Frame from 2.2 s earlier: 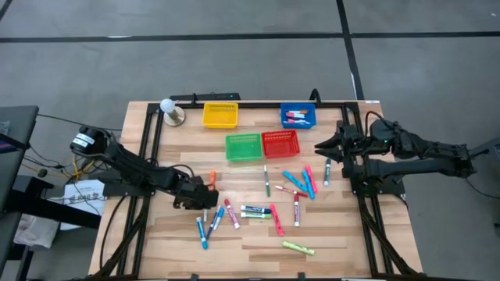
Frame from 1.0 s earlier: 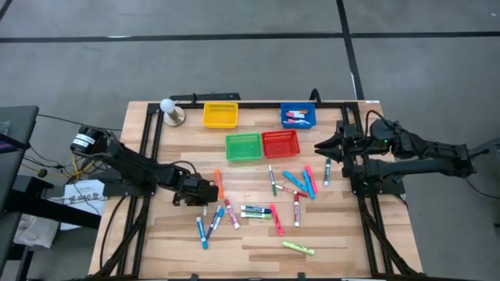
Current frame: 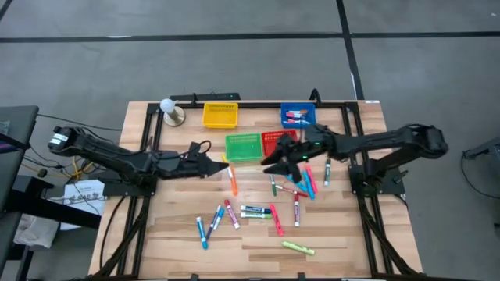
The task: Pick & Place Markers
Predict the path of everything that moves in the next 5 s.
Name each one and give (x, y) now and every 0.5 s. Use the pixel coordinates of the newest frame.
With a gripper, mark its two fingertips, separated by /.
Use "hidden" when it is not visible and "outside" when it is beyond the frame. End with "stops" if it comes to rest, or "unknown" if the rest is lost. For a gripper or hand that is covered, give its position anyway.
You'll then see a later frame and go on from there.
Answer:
white marker with yellow cap: (227, 166) (227, 164) (227, 163) (227, 162) (227, 162) (227, 162) (227, 162) (228, 161) (233, 155) (266, 131) (285, 118)
orange highlighter: (233, 181) (240, 180) (248, 177) (257, 175) (262, 174) (266, 173) stops
robot's left gripper: (228, 165)/(229, 165) (229, 165)/(229, 164) (229, 164)/(229, 164) (229, 162)/(230, 162) (229, 163)/(230, 162) (230, 163)/(230, 163) (229, 164)/(230, 163) (229, 164)/(230, 163) (230, 171)/(231, 171) (229, 168)/(230, 169) (227, 145)/(229, 147)
robot's right gripper: (263, 171)/(261, 164) (240, 174)/(237, 166) (233, 174)/(231, 166) (232, 171)/(230, 163) (227, 169)/(227, 162) (226, 169)/(225, 163) (226, 167)/(225, 162) (226, 165)/(226, 164) (229, 162)/(229, 161) (258, 137)/(258, 136) (285, 117)/(286, 115)

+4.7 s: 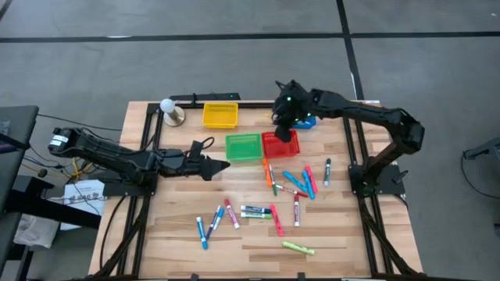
white marker with yellow cap: (281, 119) (288, 118) (295, 116) (296, 116) (296, 116) (296, 116) hidden (296, 116) stops
robot's left gripper: (229, 163)/(230, 164) (223, 131)/(226, 133) (214, 111)/(216, 113) (210, 107)/(213, 109) (211, 107)/(213, 109) (217, 115)/(219, 118) (224, 132)/(225, 135) (227, 161)/(228, 165) (229, 202)/(231, 204) (225, 217)/(227, 218) (226, 219)/(227, 219)
robot's right gripper: (273, 123)/(274, 122) (290, 117)/(290, 116) (300, 117)/(300, 116) (301, 117)/(301, 115) (299, 117)/(300, 113) (291, 110)/(292, 106) (286, 132)/(285, 128) (290, 167)/(289, 162) (291, 189)/(289, 184) (302, 176)/(301, 171) (308, 170)/(306, 165)

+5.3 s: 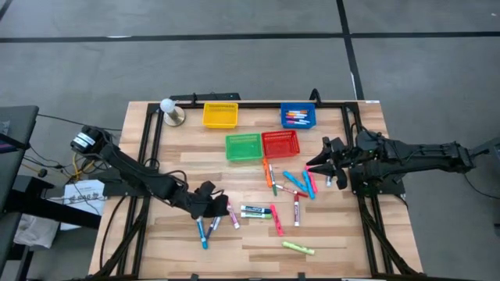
robot's left gripper: (227, 214)/(229, 214) (221, 222)/(223, 223) (222, 219)/(225, 219) (222, 219)/(224, 219) (219, 219)/(228, 220) (218, 224)/(227, 225) (218, 220)/(226, 221) (214, 221)/(223, 222) (214, 218)/(222, 220) (214, 217)/(218, 218) (215, 215)/(218, 216)

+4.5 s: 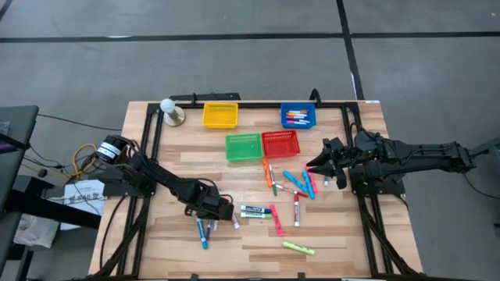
white marker with light blue cap: (216, 218) (216, 216) (227, 202) (243, 182) (252, 171) (252, 169) (252, 169) (252, 169) (252, 169) (253, 164) (258, 146)
robot's left gripper: (214, 217)/(218, 218) (215, 215)/(218, 216) (225, 206)/(227, 205) (246, 176)/(248, 176) (252, 169)/(254, 169) (253, 168)/(254, 168) (253, 167)/(254, 167) (253, 168)/(254, 168) (252, 166)/(255, 166) (244, 162)/(250, 163) (216, 139)/(221, 144)
robot's right gripper: (307, 170)/(306, 166) (307, 170)/(306, 166) (307, 169)/(306, 165) (293, 164)/(292, 160) (276, 178)/(275, 175) (262, 181)/(259, 175) (249, 179)/(247, 172) (247, 177)/(247, 174) (247, 175)/(247, 174) (247, 172)/(247, 172) (250, 158)/(250, 158)

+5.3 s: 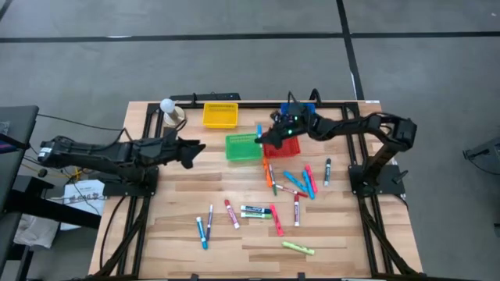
white marker with light blue cap: (260, 136) (273, 113) (293, 98) (297, 102) (296, 109) (295, 113) stops
robot's left gripper: (201, 141)/(206, 145) (193, 142)/(198, 145) (191, 132)/(196, 137) (191, 131)/(197, 137) (192, 131)/(197, 137) (192, 131)/(197, 137) (194, 133)/(199, 140) (199, 142)/(202, 150) (201, 152)/(201, 161) stops
robot's right gripper: (255, 141)/(255, 141) (265, 117)/(265, 116) (290, 99)/(290, 99) (297, 105)/(298, 104) (300, 115)/(300, 113) (301, 119)/(301, 119) (297, 114)/(297, 114) (295, 102)/(295, 102) (302, 113)/(302, 113) (308, 129)/(308, 129) (309, 147)/(309, 147)

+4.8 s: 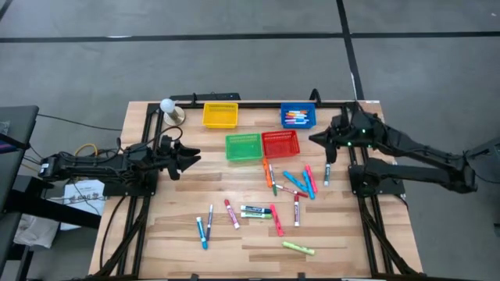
robot's right gripper: (308, 138)/(308, 138) (314, 162)/(314, 162) (317, 167)/(317, 167) (314, 165)/(314, 165) (302, 176)/(302, 176) (291, 189)/(292, 187) (286, 194)/(286, 190) (286, 196)/(287, 192) (287, 194)/(287, 191) (291, 189)/(291, 185) (291, 189)/(292, 186)

